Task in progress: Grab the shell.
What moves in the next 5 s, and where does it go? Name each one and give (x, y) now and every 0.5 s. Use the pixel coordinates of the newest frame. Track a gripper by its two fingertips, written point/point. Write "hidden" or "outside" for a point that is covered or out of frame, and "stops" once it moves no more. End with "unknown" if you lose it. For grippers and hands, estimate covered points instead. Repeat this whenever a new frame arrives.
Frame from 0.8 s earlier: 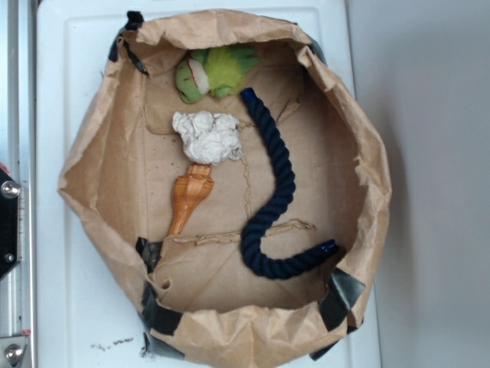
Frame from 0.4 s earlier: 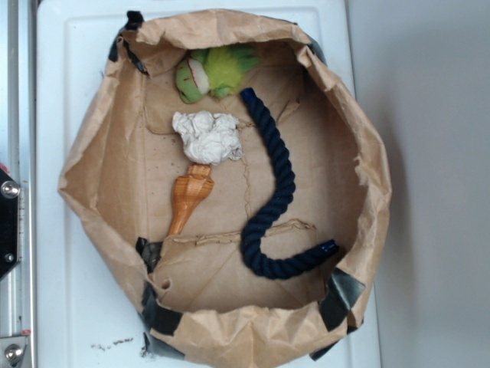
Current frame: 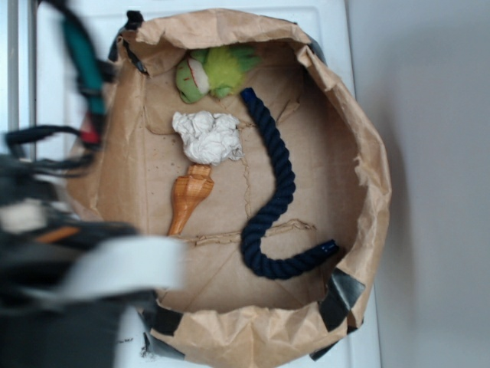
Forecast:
orange-brown spiral seashell: (189, 195) (189, 195) (189, 195) (189, 195) (189, 195) (188, 195) (185, 195) (181, 195) (176, 194) hidden (159, 199)
black robot gripper: outside (228, 156)/(274, 245) (182, 103)/(236, 187) (180, 107)/(232, 190) (171, 119)/(219, 199) (157, 139)/(199, 212) (160, 142)/(203, 204) (163, 145)/(206, 195) (163, 157)/(206, 194) (159, 172)/(196, 198) (152, 179)/(182, 202)

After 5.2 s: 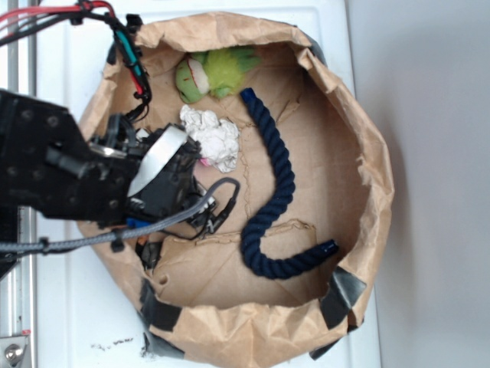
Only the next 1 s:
black robot gripper: (149, 182)/(177, 204) (143, 180)/(171, 202) (163, 152)/(194, 174)

